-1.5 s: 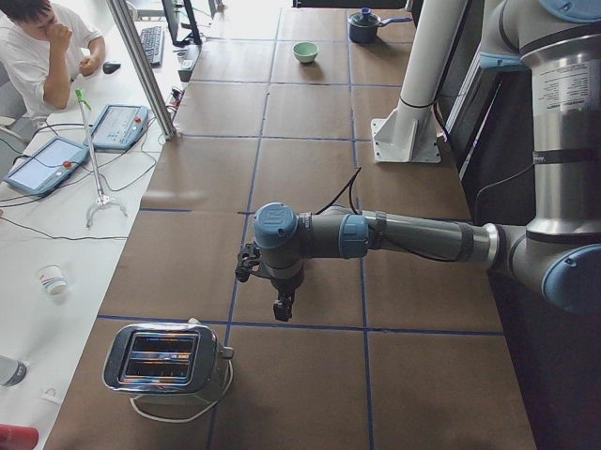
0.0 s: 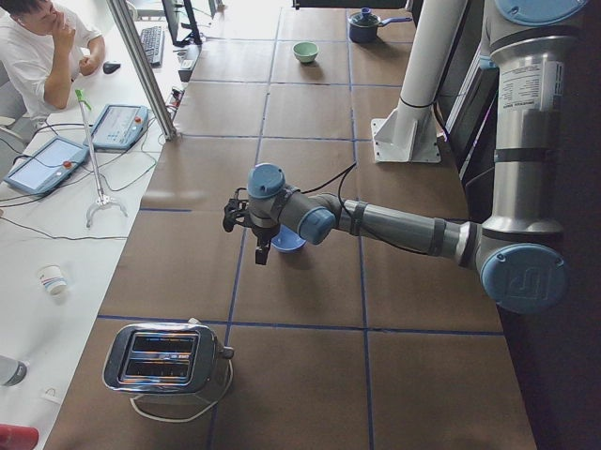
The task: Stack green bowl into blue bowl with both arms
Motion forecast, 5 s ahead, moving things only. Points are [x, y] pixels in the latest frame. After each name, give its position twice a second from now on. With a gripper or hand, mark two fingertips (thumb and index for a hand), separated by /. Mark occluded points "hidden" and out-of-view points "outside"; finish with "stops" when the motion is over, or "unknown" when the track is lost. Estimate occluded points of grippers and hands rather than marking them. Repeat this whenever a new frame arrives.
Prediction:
blue bowl: [287, 239] [287, 238] [286, 238] [287, 213] [289, 165] [293, 130] [299, 129] stops
hand on the left: [56, 24]/[61, 13] [61, 25]/[66, 18] [65, 26]/[71, 24] [66, 26]/[72, 26] [64, 26]/[70, 27] [61, 26]/[68, 27] [58, 26]/[65, 26] [53, 27]/[62, 21] [48, 27]/[59, 16] stops
robot's left gripper: [263, 262]/[269, 235] [285, 257]/[286, 233] [288, 257]/[288, 247] [288, 230]/[288, 229] [284, 164]/[284, 163] [299, 140]/[298, 139] [304, 141]/[304, 140] [296, 147]/[295, 135] [260, 195]/[267, 174] [256, 283]/[268, 254] [287, 313]/[294, 279]
robot's right gripper: [295, 11]/[292, 3] [295, 12]/[292, 4] [295, 12]/[292, 4] [295, 12]/[292, 4] [295, 12]/[292, 4] [295, 12]/[292, 4] [295, 12]/[292, 4] [293, 13]/[289, 5] [293, 16]/[290, 8] [293, 15]/[291, 8] [299, 22]/[297, 14]

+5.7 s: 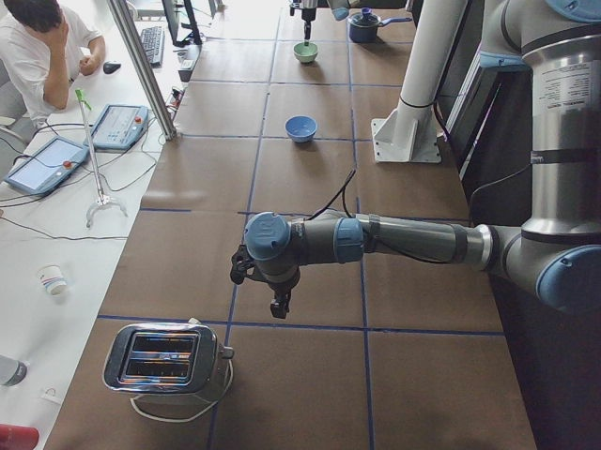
green bowl: [305, 53] [298, 56] [290, 60] [290, 74] [296, 97] [302, 121] stops
robot's left gripper: [286, 310]/[294, 277] [285, 309]/[293, 276] [285, 309]/[293, 276] [284, 309]/[292, 276] [284, 309]/[292, 276] [284, 308]/[292, 275] [284, 308]/[292, 275] [284, 311]/[292, 278] [283, 319]/[291, 286] [283, 322]/[292, 289] [286, 328]/[295, 295]
robot's right gripper: [304, 47]/[303, 41] [304, 49]/[304, 47] [294, 52]/[294, 52] [286, 72]/[286, 71] [301, 103]/[301, 103] [307, 114]/[307, 114] [306, 118]/[307, 116] [290, 108]/[294, 103] [270, 65]/[273, 55] [279, 23]/[277, 14] [304, 7]/outside

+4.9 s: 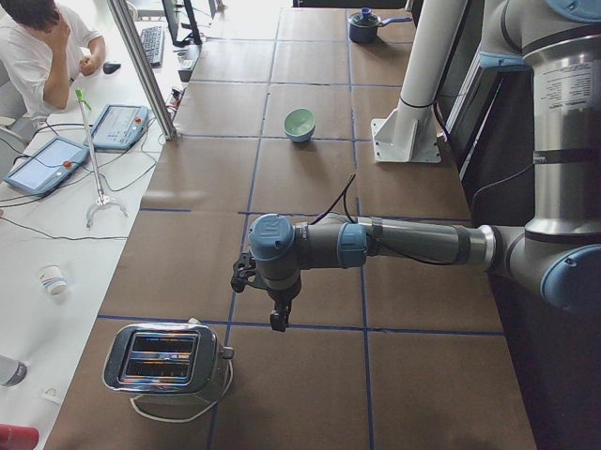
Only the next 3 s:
hand on the left: [43, 34]/[57, 19] [47, 24]/[58, 16] [58, 32]/[67, 24] [57, 33]/[63, 25] [51, 31]/[55, 22] [45, 29]/[48, 20] [35, 33]/[31, 22]

